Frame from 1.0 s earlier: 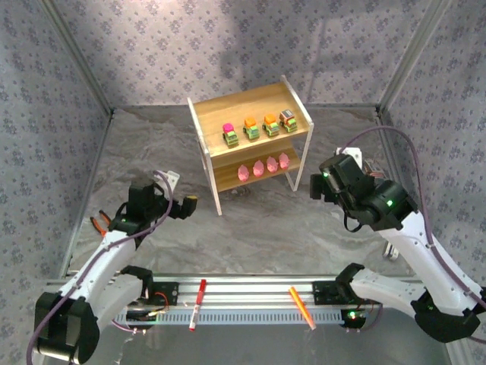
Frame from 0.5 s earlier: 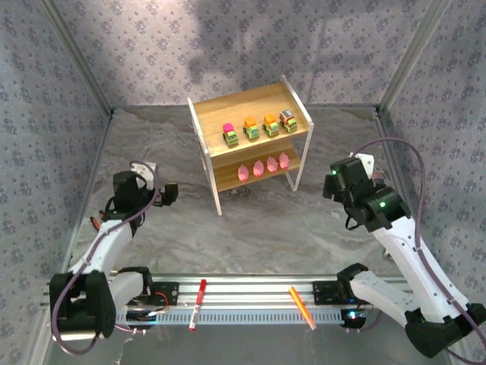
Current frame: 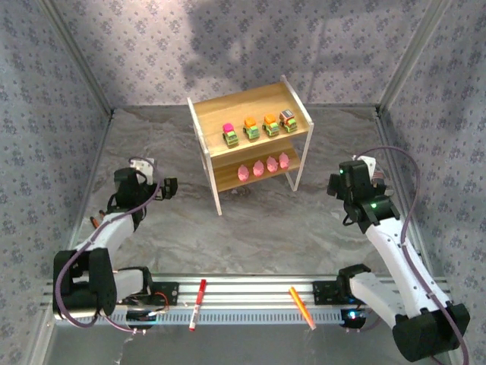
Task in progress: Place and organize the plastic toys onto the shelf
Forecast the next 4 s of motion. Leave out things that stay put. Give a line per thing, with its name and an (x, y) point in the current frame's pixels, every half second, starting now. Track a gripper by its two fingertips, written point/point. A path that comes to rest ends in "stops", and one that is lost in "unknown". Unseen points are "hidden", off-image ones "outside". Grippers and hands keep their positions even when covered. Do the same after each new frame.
robot's right gripper: (339, 181)/(371, 188) (331, 179)/(362, 184) (330, 177)/(360, 181) (324, 170)/(352, 172) stops

